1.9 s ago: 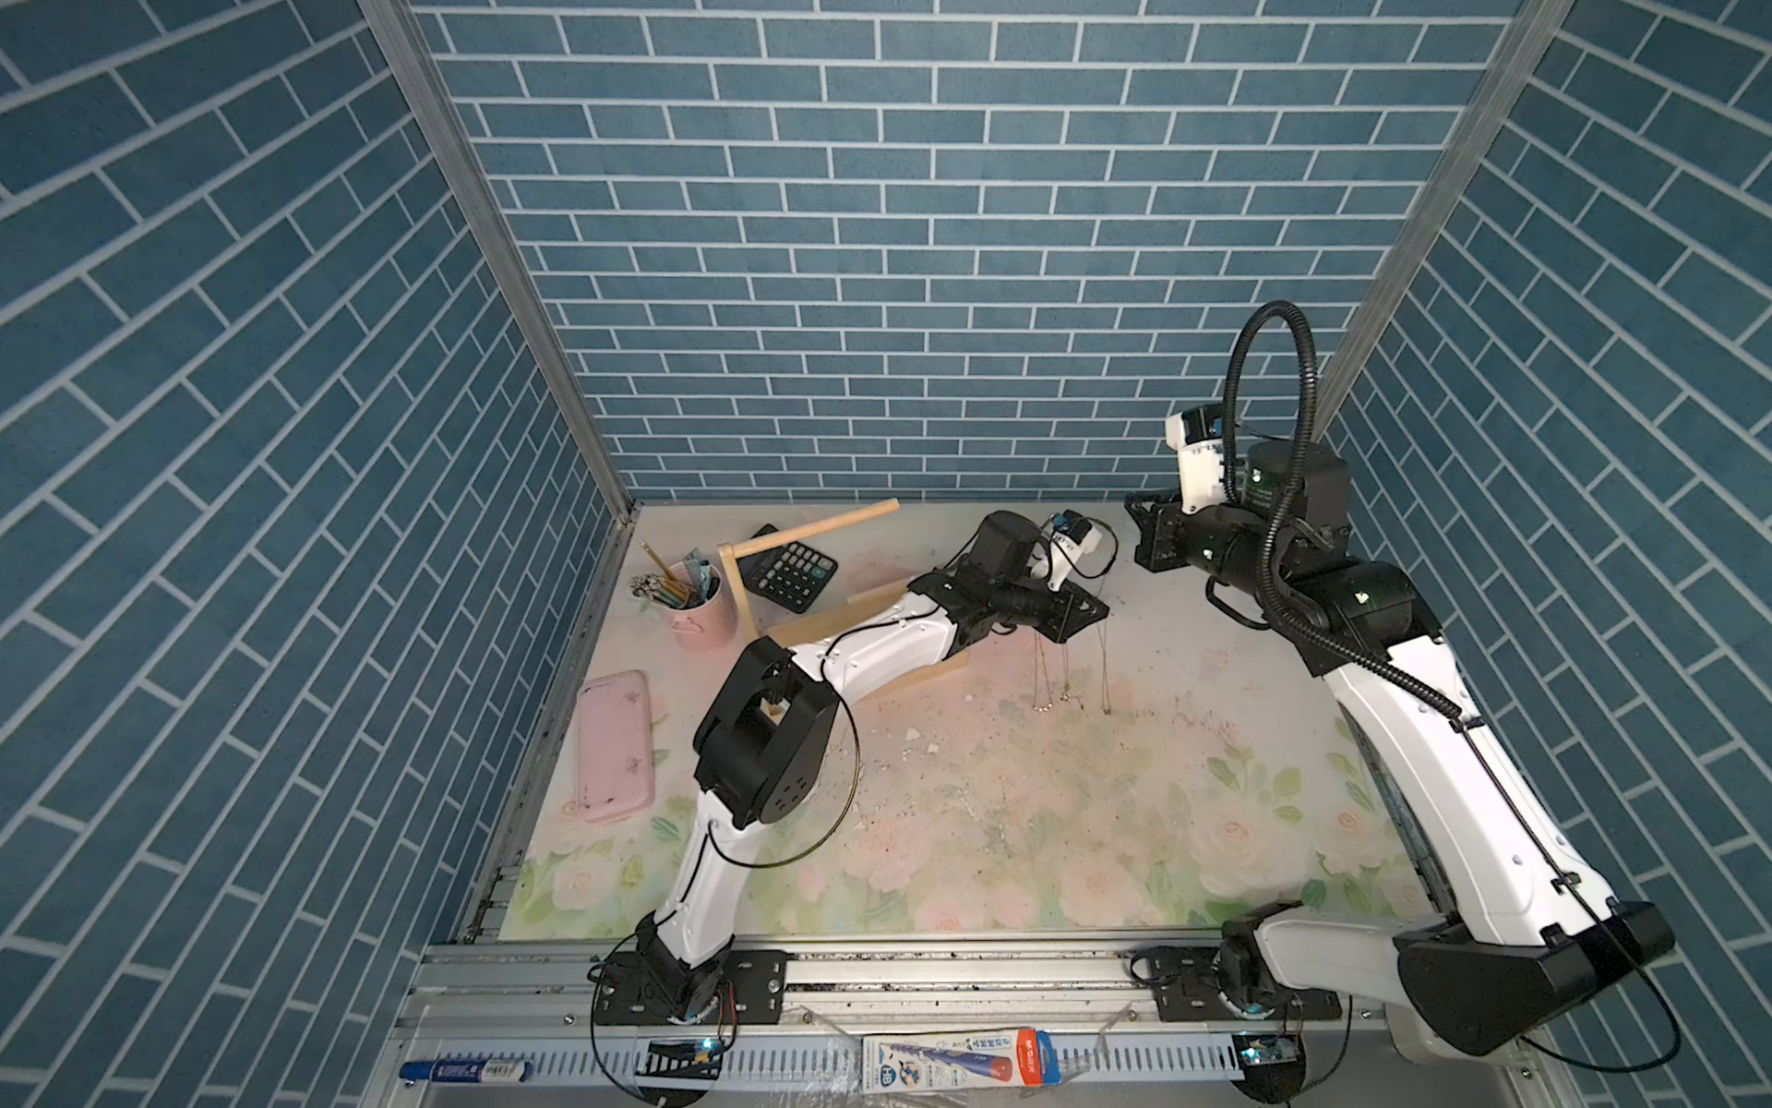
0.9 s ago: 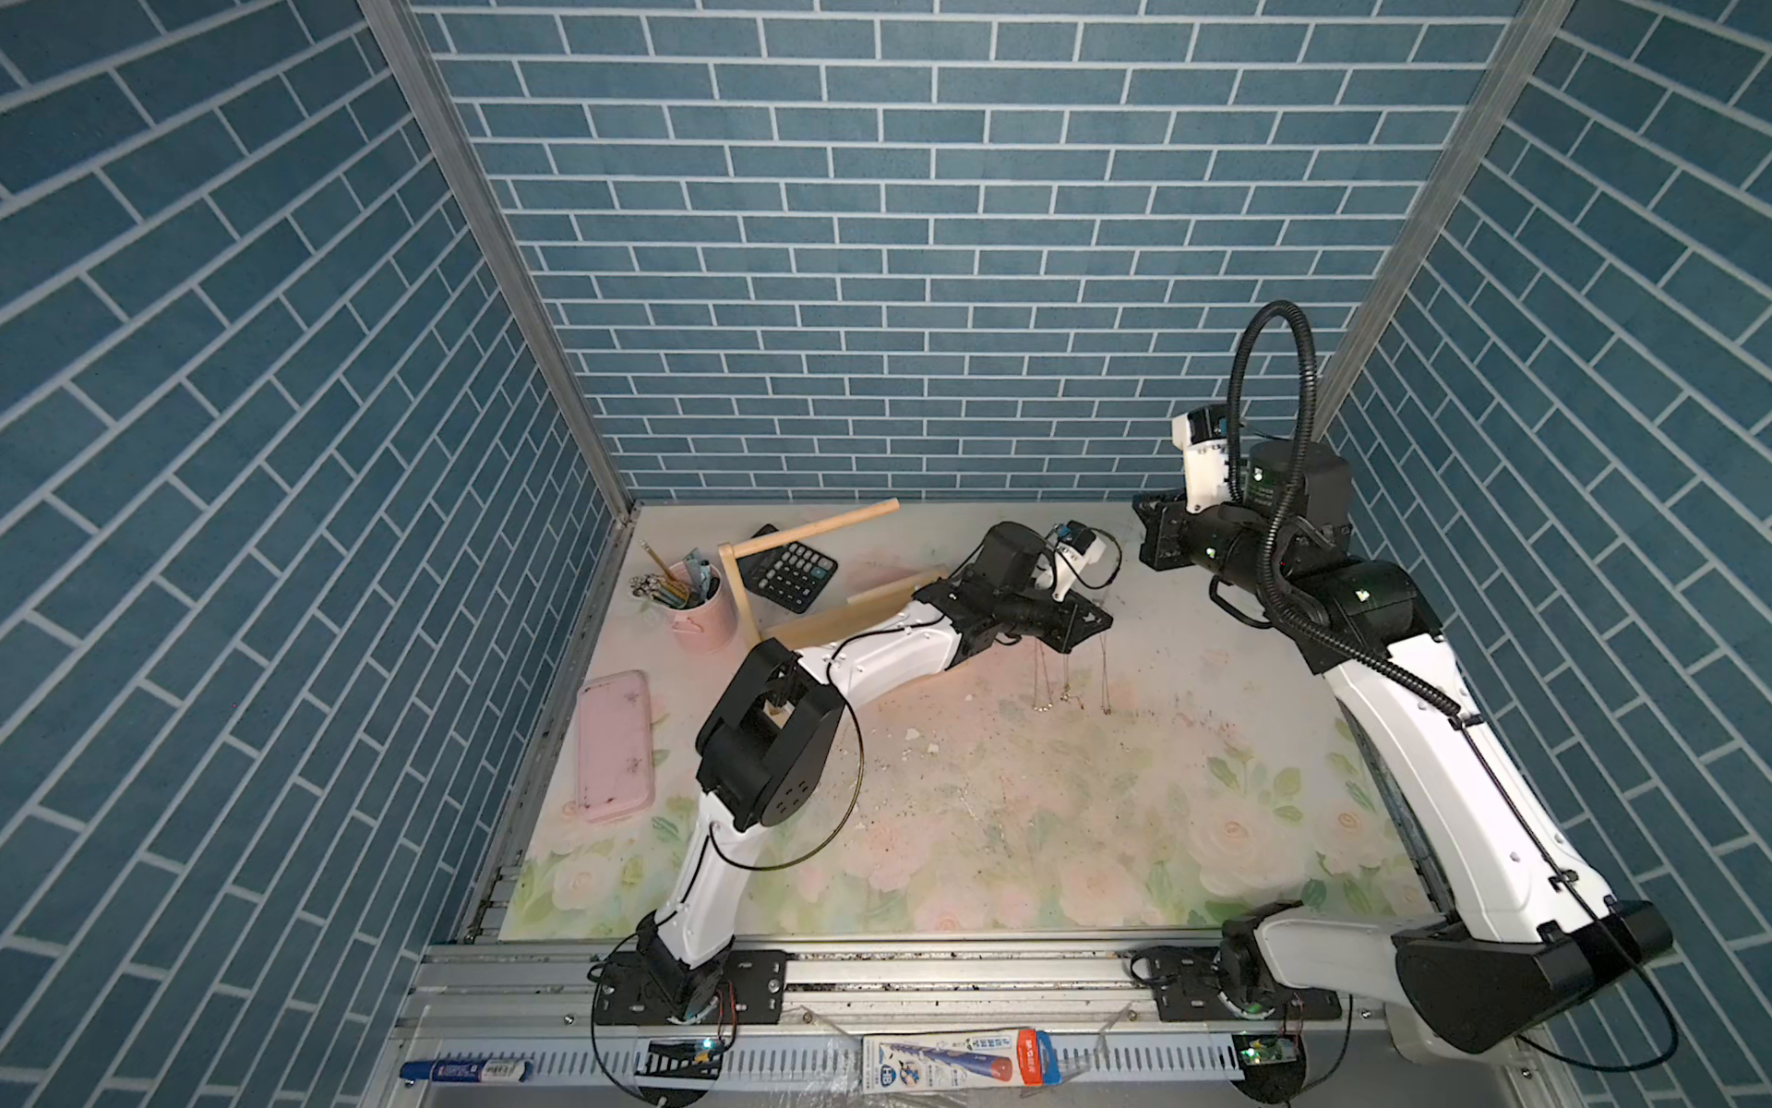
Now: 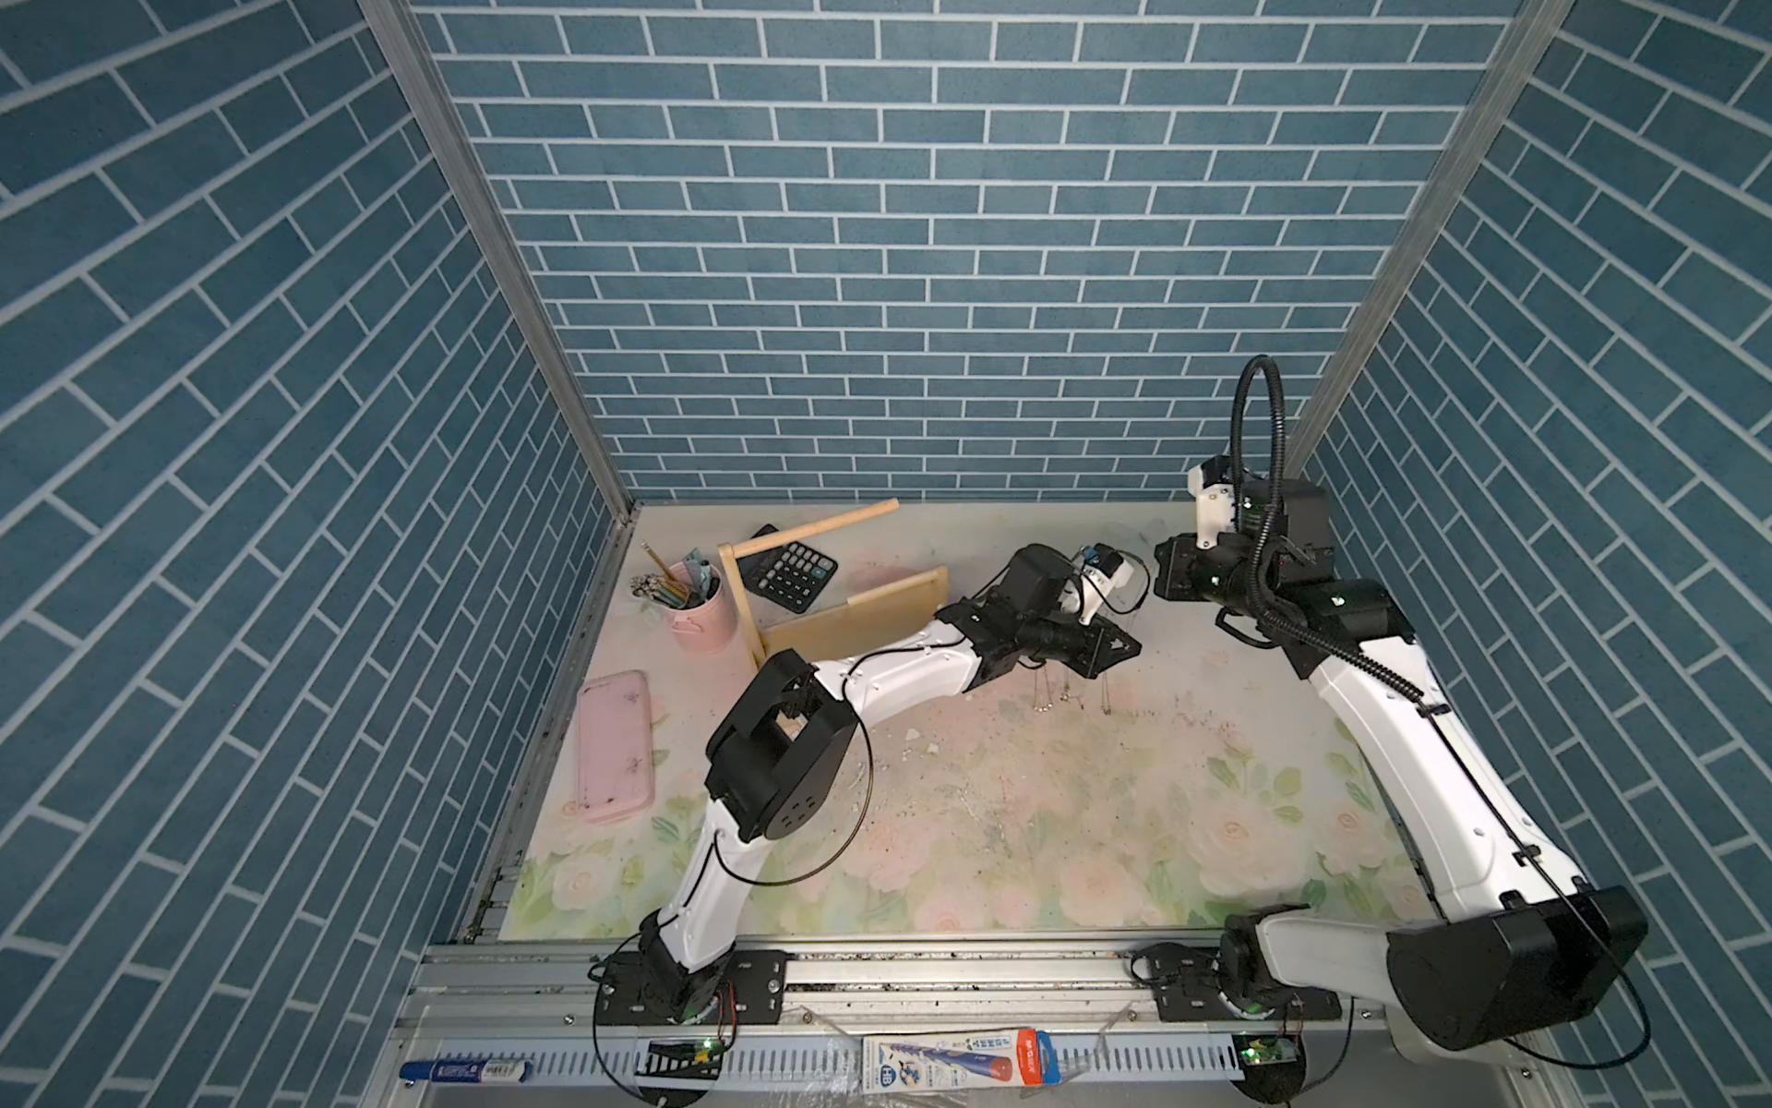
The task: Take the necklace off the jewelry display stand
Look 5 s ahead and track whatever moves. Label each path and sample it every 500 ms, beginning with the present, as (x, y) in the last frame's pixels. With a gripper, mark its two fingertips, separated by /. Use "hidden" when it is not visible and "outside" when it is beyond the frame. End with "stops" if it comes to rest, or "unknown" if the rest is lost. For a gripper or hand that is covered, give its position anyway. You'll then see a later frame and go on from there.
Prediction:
thin chain necklace: (1146, 607) (1154, 627) (1159, 645) (1154, 657) (1151, 658) stops
robot's left gripper: (1136, 647)/(1140, 650) (1145, 673)/(1149, 675) (1142, 686)/(1146, 687) (1146, 696)/(1150, 697) (1143, 703)/(1147, 703) (1152, 703)/(1156, 703) (1146, 720)/(1150, 720) (1144, 720)/(1149, 720) (1142, 721)/(1147, 720) (1133, 713)/(1139, 712) (1127, 710)/(1135, 708)
robot's right gripper: (1159, 551)/(1159, 551) (1179, 578)/(1180, 578) (1181, 590)/(1182, 590) (1165, 602)/(1165, 603) (1155, 610)/(1156, 610) stops

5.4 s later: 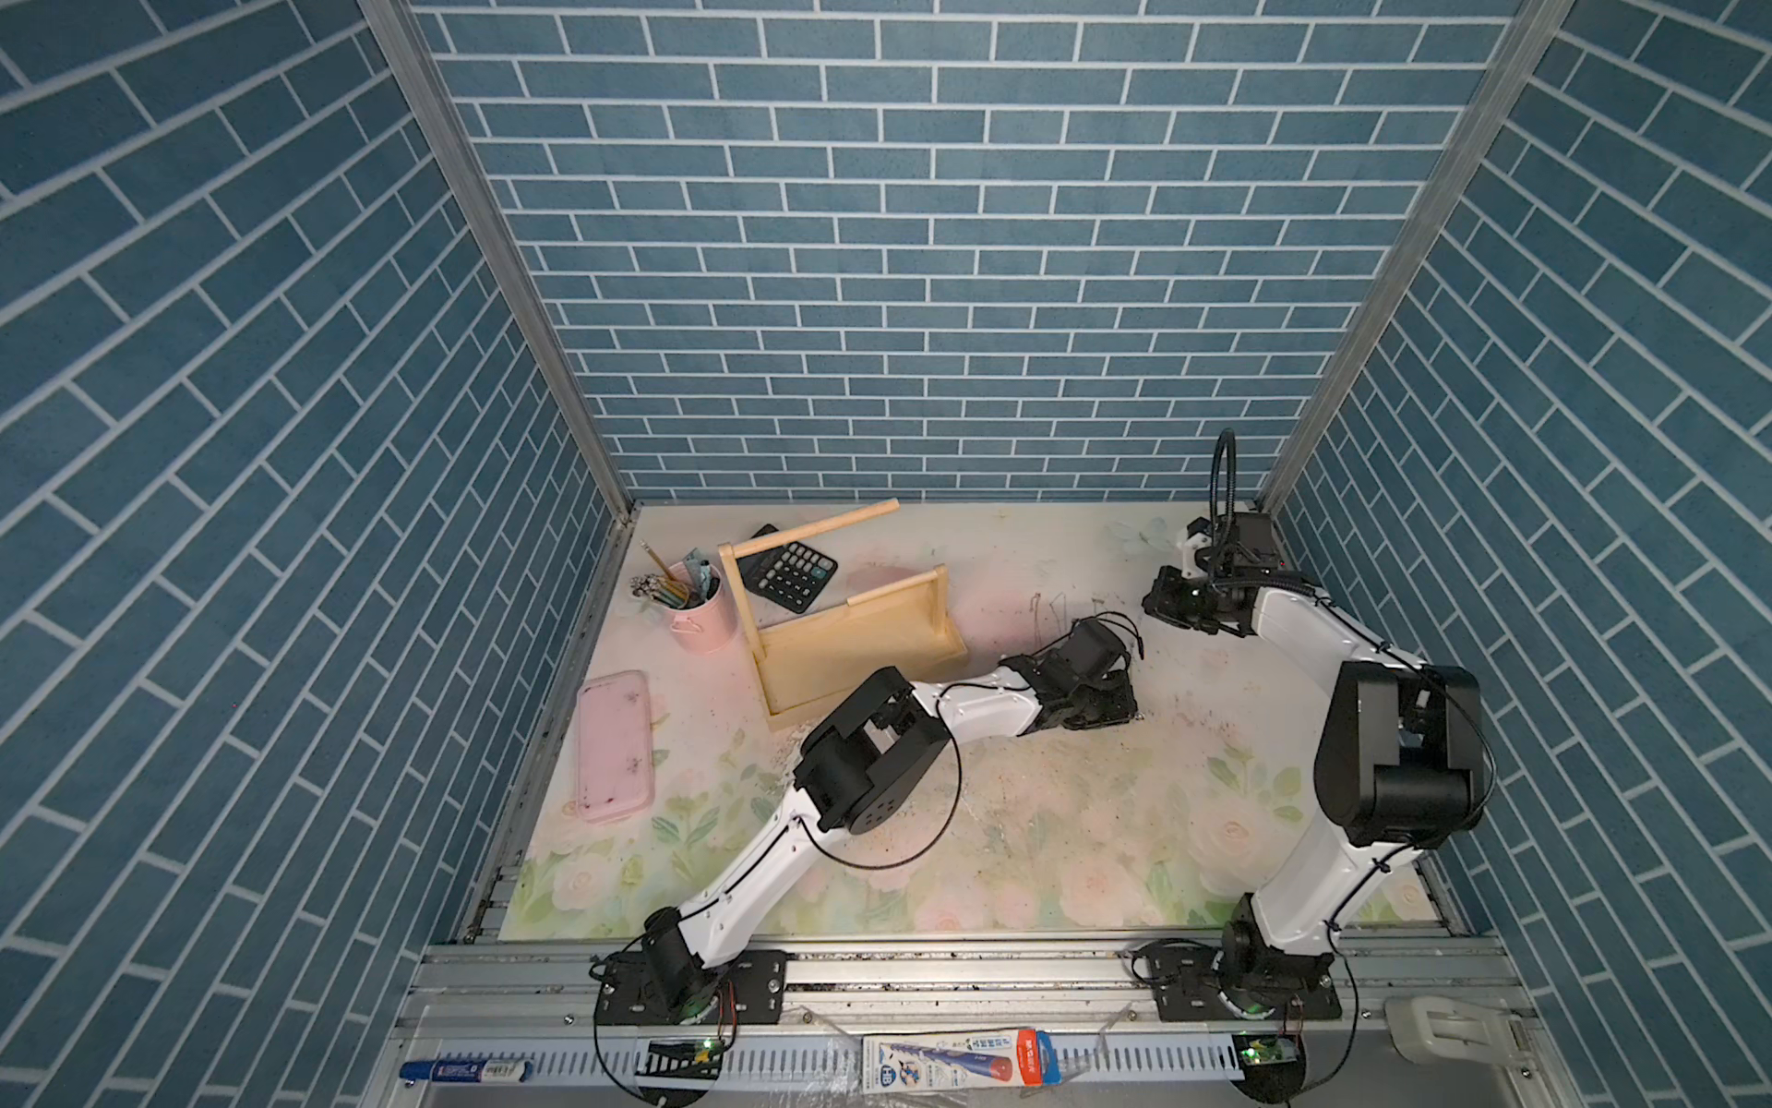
robot's left gripper: (1124, 707)/(1134, 706) (1117, 705)/(1132, 703) (1112, 678)/(1141, 675) (1078, 644)/(1133, 640) (1077, 638)/(1137, 636) (1073, 630)/(1132, 628) stops

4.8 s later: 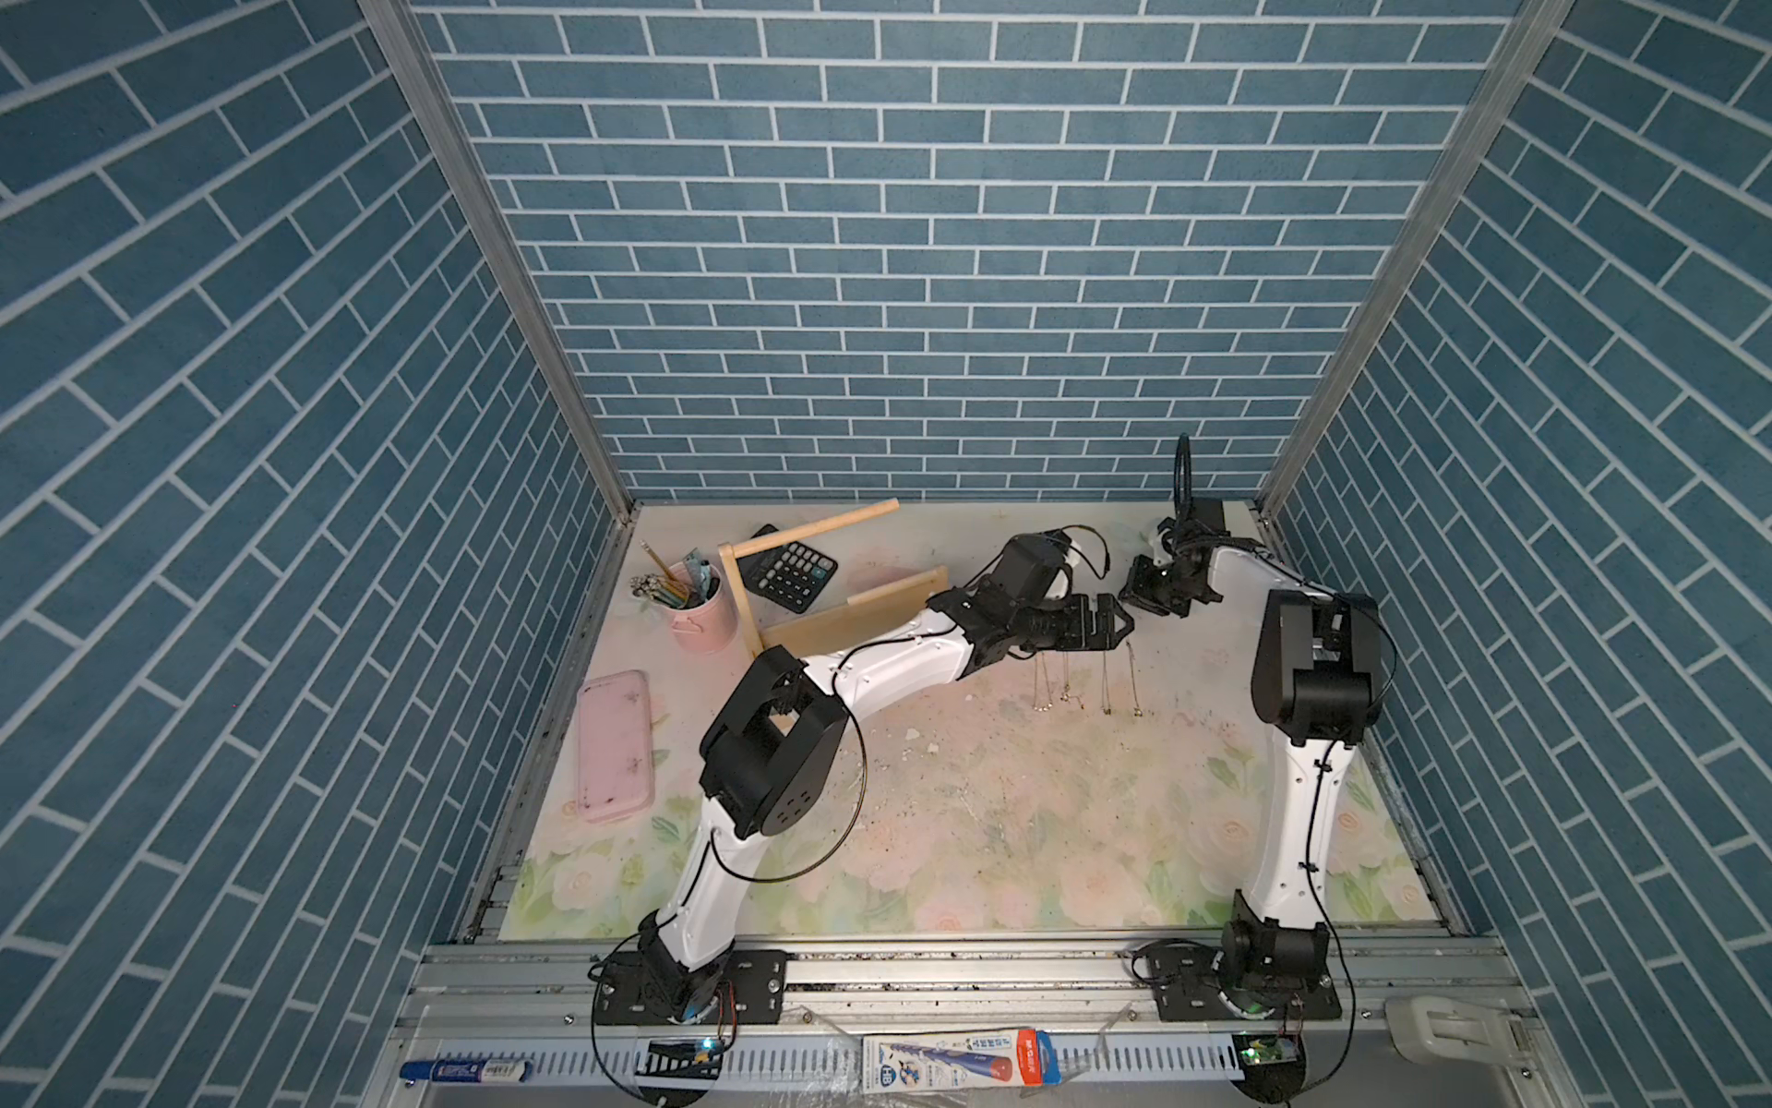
robot's left gripper: (1073, 627)/(1131, 624) (1072, 632)/(1129, 628) (1045, 600)/(1105, 603) (872, 545)/(942, 548) (628, 634)/(700, 603) (599, 686)/(667, 650) (628, 688)/(696, 661) (669, 663)/(738, 652) stops
robot's right gripper: (1119, 597)/(1129, 601) (1115, 595)/(1132, 601) (1118, 578)/(1156, 590) (1156, 588)/(1206, 601) (1202, 617)/(1266, 637) (1222, 621)/(1290, 643) (1222, 642)/(1292, 663) (1205, 652)/(1274, 669) stops

